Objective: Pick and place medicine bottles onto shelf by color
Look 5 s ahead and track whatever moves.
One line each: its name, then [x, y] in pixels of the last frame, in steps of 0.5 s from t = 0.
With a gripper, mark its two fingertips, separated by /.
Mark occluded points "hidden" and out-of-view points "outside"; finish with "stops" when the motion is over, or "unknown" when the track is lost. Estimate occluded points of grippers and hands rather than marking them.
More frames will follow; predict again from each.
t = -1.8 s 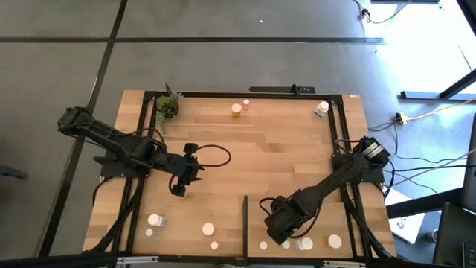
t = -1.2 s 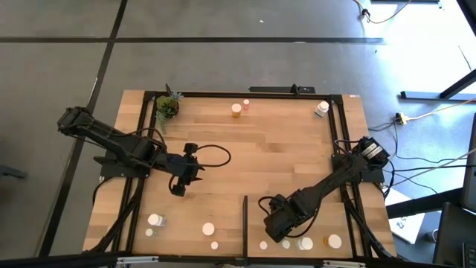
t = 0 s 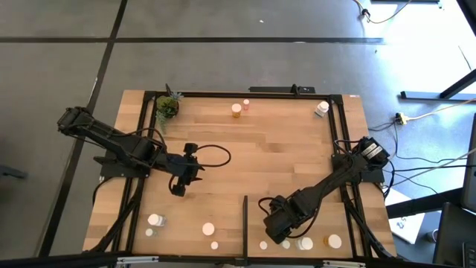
robot's left gripper: [204, 171]/[202, 179] [204, 171]/[202, 179] [204, 171]/[202, 179] [204, 171]/[202, 179] [205, 164]/[205, 172] [181, 176]/[181, 183] [157, 204]/[154, 212] [140, 220]/[136, 228] [145, 224]/[140, 232] [148, 223]/[143, 231] [148, 223]/[144, 231]
robot's right gripper: [285, 231]/[292, 225] [286, 233]/[293, 226] [286, 232]/[293, 225] [271, 208]/[278, 200] [271, 187]/[276, 177] [267, 173]/[271, 164] [261, 176]/[264, 166] [255, 187]/[256, 176] [245, 195]/[246, 184] [245, 199]/[247, 188] [250, 211]/[249, 200]

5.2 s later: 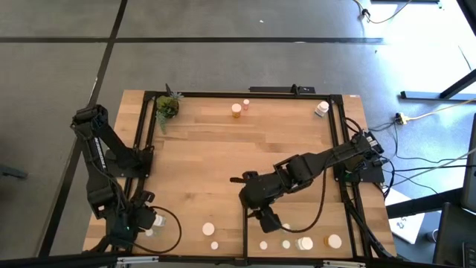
square white medicine bottle: [157, 220] [157, 220] [157, 220] [157, 220] [157, 220] [157, 220] [157, 219] [159, 214] [160, 212] stops
robot's left gripper: [148, 223]/[144, 231] [148, 222]/[144, 231] [150, 220]/[146, 228] [149, 219]/[145, 228] [153, 213]/[148, 229] [155, 210]/[150, 227] [156, 210]/[152, 226] [160, 203]/[158, 219] [160, 202]/[159, 217] [160, 205]/[159, 215] [161, 205]/[161, 213]

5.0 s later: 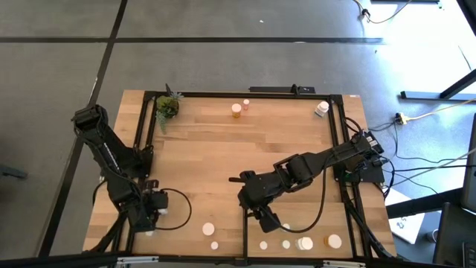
square white medicine bottle: [160, 210] [168, 209] [182, 203] [195, 184] hidden hidden hidden hidden [245, 155] stops
robot's left gripper: [161, 205]/[161, 213] [170, 204]/[169, 213] [184, 196]/[183, 205] [196, 179]/[195, 187] [206, 159]/[205, 167] [218, 148]/[217, 157] [239, 140]/[238, 148] [243, 147]/[241, 154] [246, 149]/[245, 156] stops
robot's right gripper: [245, 218]/[240, 206] [245, 218]/[241, 207] [244, 218]/[240, 206] [261, 201]/[256, 189] [274, 176]/[272, 164] [281, 176]/[281, 166] [286, 181]/[284, 171] [291, 184]/[288, 173] [288, 170]/[288, 160] [288, 154]/[291, 144] [285, 157]/[289, 147]

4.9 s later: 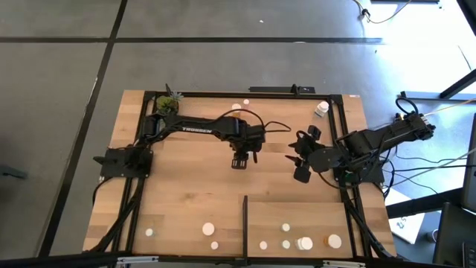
robot's left gripper: [246, 149]/[245, 156] [246, 149]/[245, 156] [245, 149]/[244, 158] [247, 151]/[246, 161] [246, 145]/[245, 160] [245, 135]/[245, 151] [240, 131]/[239, 149] [224, 134]/[225, 153] [198, 130]/[203, 149] [186, 137]/[192, 157] [182, 140]/[185, 162]
robot's right gripper: [286, 157]/[289, 147] [285, 157]/[289, 147] [285, 157]/[288, 147] [285, 157]/[288, 147] [285, 157]/[288, 147] [285, 161]/[288, 151] [285, 162]/[288, 152] [284, 162]/[287, 152] [273, 156]/[275, 145] [259, 152]/[260, 142] [248, 151]/[250, 142]

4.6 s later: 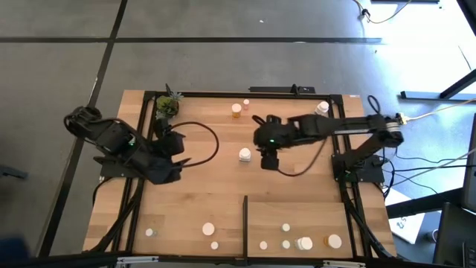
robot's left gripper: [185, 138]/[190, 158] [181, 140]/[184, 161] [180, 137]/[181, 159] [181, 129]/[184, 150] stops
robot's right gripper: [257, 150]/[258, 141] [248, 152]/[250, 143] [246, 158]/[248, 149] [245, 158]/[247, 149] [244, 157]/[246, 149] [242, 158]/[244, 149] [244, 160]/[246, 146] [243, 158]/[245, 145] [243, 158]/[245, 146] [244, 161]/[246, 149] [244, 159]/[245, 151]

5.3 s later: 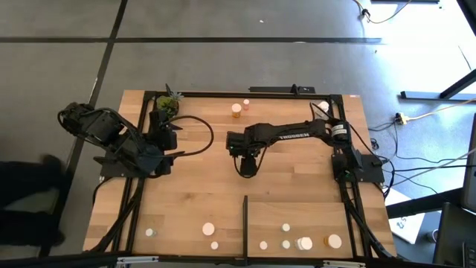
robot's left gripper: [182, 130]/[184, 151] [182, 130]/[184, 151] [188, 139]/[186, 161] [197, 146]/[193, 168] [202, 156]/[195, 179] [211, 171]/[202, 194] [218, 181]/[209, 203] stops
robot's right gripper: [245, 162]/[246, 154] [253, 171]/[253, 162] [264, 180]/[265, 170] [274, 191]/[274, 181] [301, 194]/[302, 184] [307, 217]/[306, 206] [307, 223]/[305, 213] [308, 227]/[306, 216] [306, 226]/[304, 216] stops

